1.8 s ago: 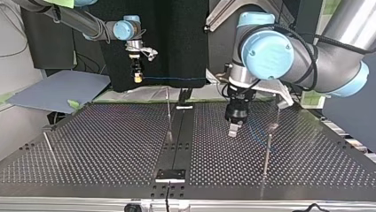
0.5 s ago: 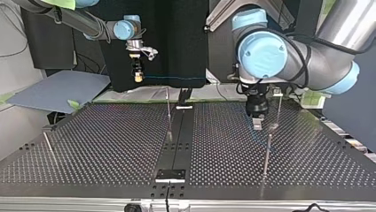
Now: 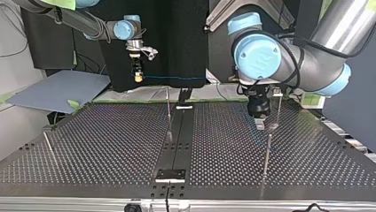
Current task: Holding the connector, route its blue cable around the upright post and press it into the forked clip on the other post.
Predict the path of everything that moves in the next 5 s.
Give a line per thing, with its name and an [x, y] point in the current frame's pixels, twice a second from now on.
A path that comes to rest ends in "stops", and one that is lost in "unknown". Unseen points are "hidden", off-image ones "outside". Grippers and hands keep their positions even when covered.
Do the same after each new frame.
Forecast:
robot's left gripper: [263, 123] [256, 124] [252, 127] [252, 130] [253, 138] [254, 144] [245, 149] [246, 152] [238, 141] [236, 134] [227, 122]

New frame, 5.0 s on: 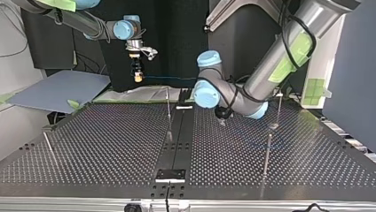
robot's left gripper: [227, 122] [221, 114] [212, 105] [211, 94] [205, 87] [198, 83] [194, 80] [190, 82] [187, 85] [186, 82] [182, 83]

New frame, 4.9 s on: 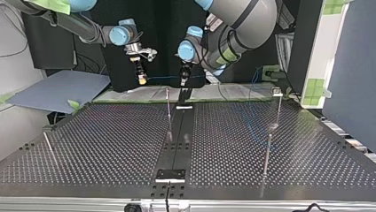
robot's left gripper: [183, 82] [178, 83] [174, 82] [177, 81] [178, 81] [175, 79] [173, 78] [175, 84] [178, 87] stops

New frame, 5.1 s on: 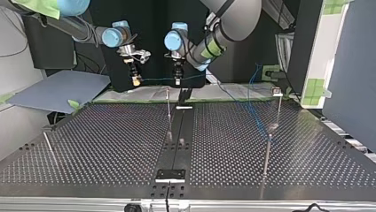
blue cable with connector: [231, 97] [228, 99] [224, 100] [220, 101] [222, 101] [224, 100] [226, 99] [228, 97] [224, 99] stops
robot's left gripper: [178, 84] [170, 80] [172, 80] [174, 83] [174, 90] [177, 93] [179, 92] [179, 92] [179, 93] [177, 95] [174, 97]
robot's right gripper: [138, 82] [134, 82] [132, 81] [131, 83] [131, 89] [131, 89] [132, 89] [132, 86] [131, 86] [130, 88] [129, 90]

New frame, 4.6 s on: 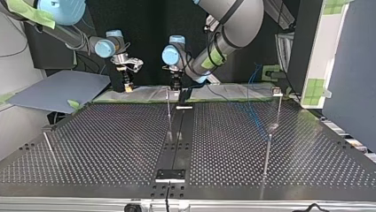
blue cable with connector: [224, 98] [224, 98] [224, 98] [223, 98] [220, 102] [219, 103] stops
robot's left gripper: [176, 95] [173, 98] [175, 99] [175, 100] [177, 99] [177, 97] [178, 94] [176, 91] [178, 85] [177, 83] [172, 80]

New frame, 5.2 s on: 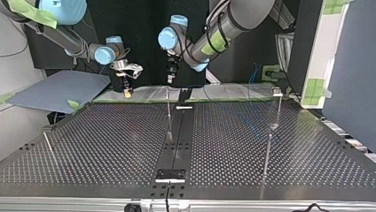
blue cable with connector: [217, 104] [217, 104] [217, 104] [217, 104] [217, 104] [218, 104] [219, 103] [221, 103] [222, 102] [224, 100] [226, 98]
robot's left gripper: [171, 80] [173, 80] [173, 80] [173, 80] [174, 81] [173, 82] [175, 83] [177, 81] [181, 79] stops
robot's right gripper: [129, 94] [129, 94] [129, 94] [129, 94] [129, 94] [130, 94] [133, 92] [134, 91] [131, 92] [131, 87] [131, 85]

